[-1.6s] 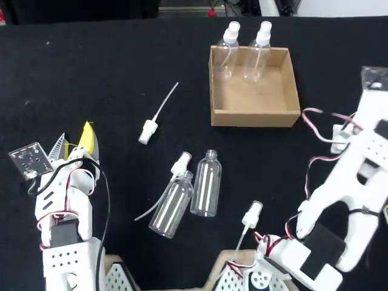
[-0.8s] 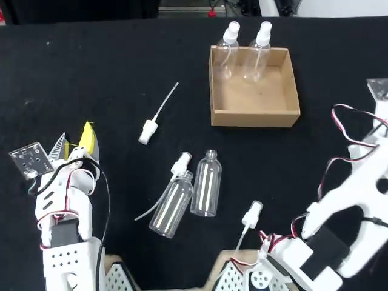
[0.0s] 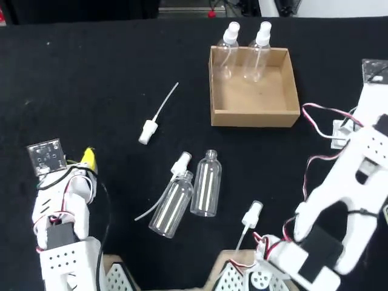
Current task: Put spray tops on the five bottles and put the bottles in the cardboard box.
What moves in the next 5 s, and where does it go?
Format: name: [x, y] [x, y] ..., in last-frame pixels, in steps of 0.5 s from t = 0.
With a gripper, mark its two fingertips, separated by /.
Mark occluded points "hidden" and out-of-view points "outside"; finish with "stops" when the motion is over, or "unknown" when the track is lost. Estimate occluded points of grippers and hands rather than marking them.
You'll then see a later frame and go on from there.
white spray top: [246, 228] [246, 228] [246, 228] [246, 228] [247, 220] [250, 201] [253, 181] [273, 173] [302, 172] [332, 170] [332, 170]
clear plastic bottle: [207, 185] [207, 185] [207, 185] [207, 185] [207, 181] [207, 170] [207, 159] [207, 155] stops
left gripper: [68, 155]/[90, 147] [71, 167]/[90, 162] [74, 176]/[92, 175] [75, 180]/[94, 180] stops
right gripper: [346, 135]/[361, 137] [311, 162]/[325, 157] [284, 191]/[294, 178] [267, 214]/[272, 199] [254, 214]/[261, 204] [259, 201]/[265, 191] [263, 188]/[269, 178] [280, 182]/[287, 174] [305, 181]/[315, 177] [330, 181]/[343, 181] [336, 185]/[343, 173]

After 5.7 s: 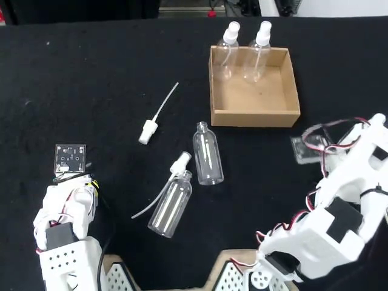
left gripper: [75, 180]/[94, 180] [75, 180]/[94, 180] [75, 180]/[94, 180] [75, 180]/[94, 180] [75, 180]/[94, 180] [71, 184]/[86, 188] [63, 192]/[73, 202] [44, 181]/[51, 185] [25, 171]/[29, 167] [8, 162]/[10, 153] outside
right gripper: [337, 185]/[343, 172] [334, 178]/[349, 176] [352, 172]/[365, 181] [352, 173]/[365, 182] [347, 176]/[362, 183] [344, 177]/[361, 183] [344, 177]/[361, 183] [343, 178]/[359, 184] stops

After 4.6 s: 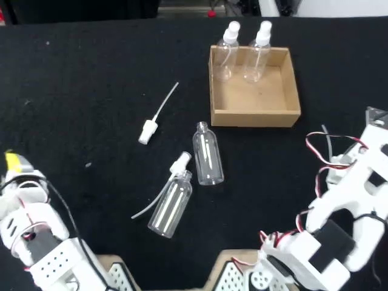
white spray top: [332, 170] [332, 170] [332, 170] [332, 170] [332, 170] [332, 170] [331, 170] [321, 171] [293, 174] [284, 178] [284, 178]
left gripper: [5, 161]/[7, 152] outside outside [14, 158]/[21, 146] [44, 167]/[62, 158] [63, 183]/[81, 181] stops
right gripper: [340, 179]/[357, 185] [340, 179]/[357, 185] [340, 179]/[357, 185] [340, 179]/[357, 185] [336, 178]/[354, 184] [329, 178]/[348, 181] [326, 183]/[344, 182] [315, 186]/[328, 188] [291, 184]/[305, 187] [299, 176]/[315, 173] [298, 197]/[312, 199]

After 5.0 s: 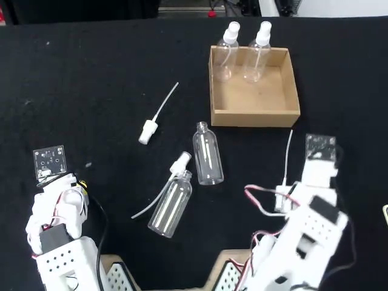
left gripper: [64, 184]/[82, 181] [69, 193]/[85, 190] [72, 199]/[87, 196] stops
right gripper: [298, 197]/[312, 199] [298, 208]/[310, 210] [297, 216]/[309, 218] stops

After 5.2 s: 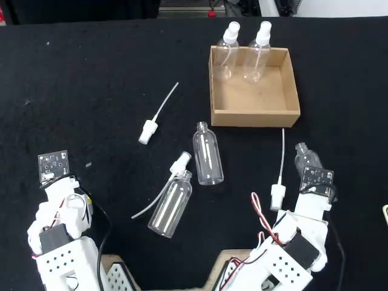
clear plastic bottle: [315, 175] [315, 175] [315, 175] [315, 175] [315, 175] [315, 175] [316, 167] [339, 164] [337, 162] [335, 161] [323, 173]
right gripper: [296, 216]/[308, 219] [302, 212]/[314, 215] [308, 198]/[324, 200] [310, 180]/[334, 178] [306, 175]/[336, 168] [301, 179]/[331, 167] [304, 172]/[328, 162] [326, 165]/[353, 164] [325, 160]/[350, 165] [324, 156]/[348, 166] [311, 166]/[336, 174]

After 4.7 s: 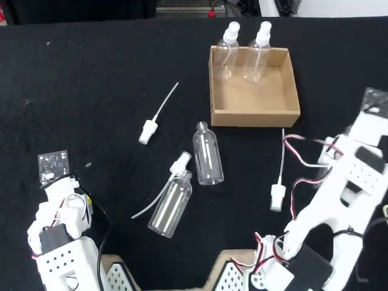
clear plastic bottle: [335, 161] [315, 181] [318, 175] [328, 173] [340, 167] [351, 146] [350, 138] [346, 142] [345, 147] [343, 151] [341, 156]
left gripper: [72, 199]/[87, 196] [69, 193]/[84, 190] [78, 189]/[95, 189] stops
right gripper: [323, 154]/[347, 166] [303, 175]/[328, 180] [306, 169]/[331, 175] [316, 167]/[341, 174] [328, 160]/[352, 169] [338, 137]/[362, 151] [334, 127]/[359, 143] [330, 131]/[356, 147] [329, 135]/[355, 152] [328, 139]/[354, 157] [326, 144]/[352, 162]

